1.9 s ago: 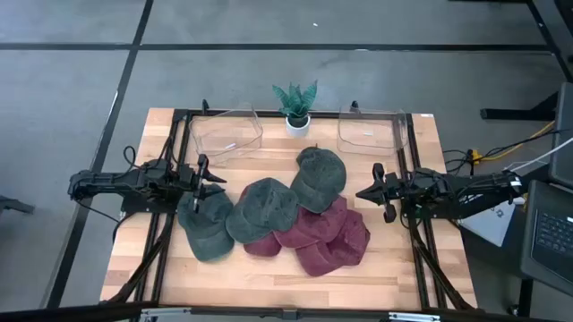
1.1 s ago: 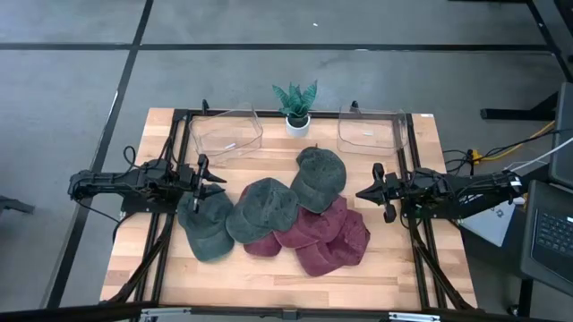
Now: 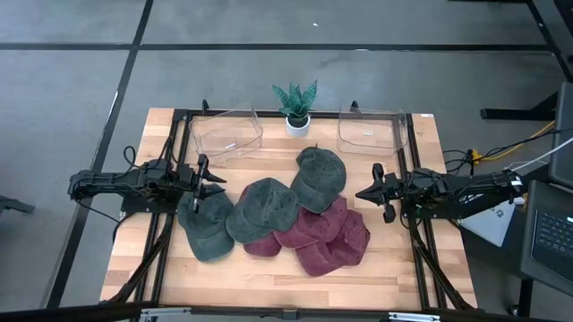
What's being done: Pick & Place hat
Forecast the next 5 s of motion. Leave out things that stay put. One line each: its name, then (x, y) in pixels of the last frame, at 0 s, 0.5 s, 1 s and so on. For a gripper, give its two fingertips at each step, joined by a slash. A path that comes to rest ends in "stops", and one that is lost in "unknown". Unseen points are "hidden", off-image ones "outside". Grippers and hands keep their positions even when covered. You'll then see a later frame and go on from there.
robot's right gripper: (356, 196)/(355, 196) (356, 196)/(356, 196) (359, 196)/(359, 196) (340, 218)/(340, 218) (325, 235)/(325, 234) (310, 237)/(310, 236) (306, 239)/(306, 238) (299, 225)/(297, 217) (291, 217)/(289, 200) (283, 197)/(285, 180) (277, 195)/(281, 180)

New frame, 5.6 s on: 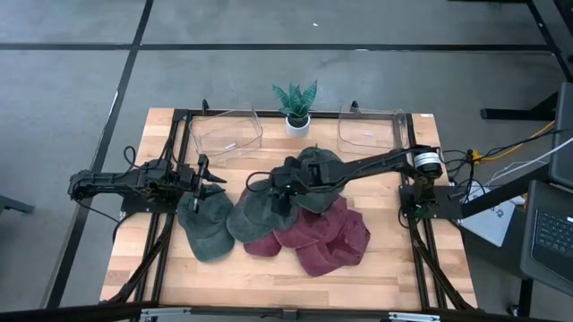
dark green baseball cap: (262, 210) (264, 208) (266, 206) (269, 204) (300, 185) (304, 191) (305, 192) (306, 191) stops
robot's left gripper: (226, 183)/(224, 190) (226, 183)/(224, 190) (226, 183)/(224, 190) (226, 183)/(224, 190) (226, 183)/(224, 190) (226, 183)/(224, 190) (226, 183)/(224, 190) (218, 173)/(216, 179) (225, 167)/(224, 173) (235, 166)/(234, 173) (260, 162)/(260, 170)
robot's right gripper: (269, 193)/(274, 178) (278, 194)/(283, 179) (279, 186)/(280, 185) (279, 185)/(279, 184) (292, 175)/(292, 174) (298, 181)/(298, 180) stops

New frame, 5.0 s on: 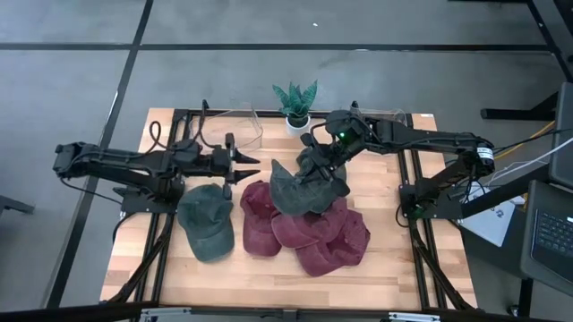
dark green baseball cap: (303, 188) (298, 183) (295, 184) (285, 180) (276, 175) (262, 161) (245, 140) (227, 119) (230, 126) stops
robot's left gripper: (260, 162)/(260, 170) (273, 159)/(273, 173) (283, 164)/(281, 179) (281, 172)/(279, 179) (275, 172)/(275, 172) (247, 135)/(247, 135) (222, 105)/(222, 106) (219, 103)/(219, 103) (222, 118)/(222, 118) stops
robot's right gripper: (299, 180)/(299, 179) (290, 178)/(290, 178) (287, 177)/(287, 176) (287, 177)/(286, 176) (287, 175)/(285, 168) (301, 168)/(303, 155) (312, 162)/(315, 149) stops

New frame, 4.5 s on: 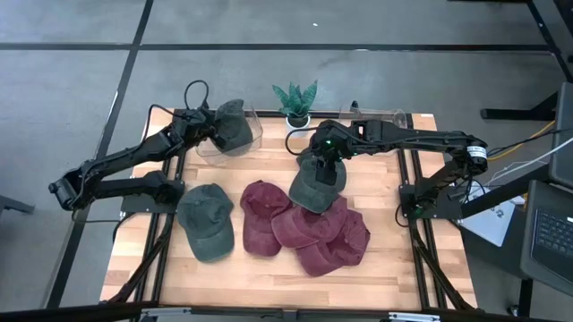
robot's left gripper: (220, 120)/(220, 120) (219, 121)/(219, 122) (217, 114)/(224, 118) (222, 109)/(229, 117) (224, 118)/(229, 127) (226, 125)/(231, 134) (227, 126)/(231, 136) (234, 135)/(238, 144) (237, 141)/(240, 151) (232, 162)/(234, 172) (216, 185)/(219, 193)
robot's right gripper: (313, 162)/(315, 149) (313, 162)/(315, 149) (313, 162)/(315, 149) (320, 175)/(320, 162) (323, 197)/(321, 184) (331, 192)/(332, 181) (343, 198)/(341, 186) (355, 192)/(353, 178) (358, 183)/(359, 170) stops

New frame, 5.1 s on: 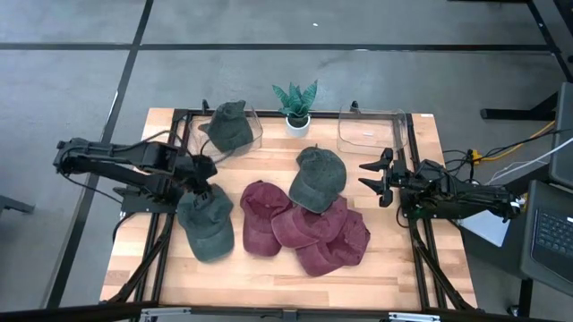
dark green baseball cap: (206, 223) (206, 223) (206, 223) (206, 223) (206, 223) (206, 223) (208, 224) (213, 230) (228, 229) (243, 227) (255, 212)
robot's left gripper: (211, 190)/(215, 199) (197, 200)/(200, 210) (197, 191)/(200, 202) (195, 192)/(199, 207) (197, 193)/(201, 208) (199, 191)/(203, 206) (204, 203)/(207, 211) (212, 211)/(213, 212) (224, 225)/(224, 225) (235, 224)/(235, 224) (252, 206)/(252, 206)

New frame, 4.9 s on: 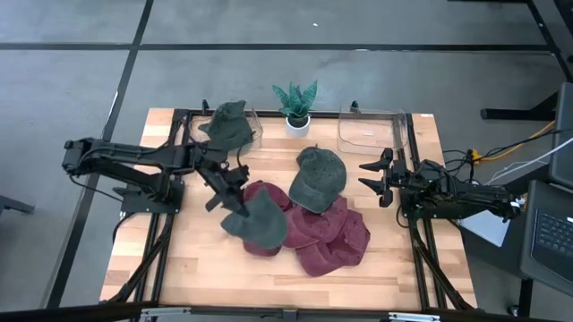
dark green baseball cap: (257, 220) (247, 182) (237, 151) (227, 124) (227, 124) (229, 125) (229, 125) (229, 125) (233, 127) (241, 144) (241, 144)
robot's left gripper: (250, 214)/(249, 214) (250, 177)/(250, 177) (236, 142)/(236, 142) (225, 114)/(225, 115) (225, 112)/(225, 113) (229, 114)/(229, 115) (229, 113)/(229, 114) (220, 107)/(220, 108) (218, 117)/(219, 118) (228, 133)/(228, 134) (228, 135)/(229, 136)

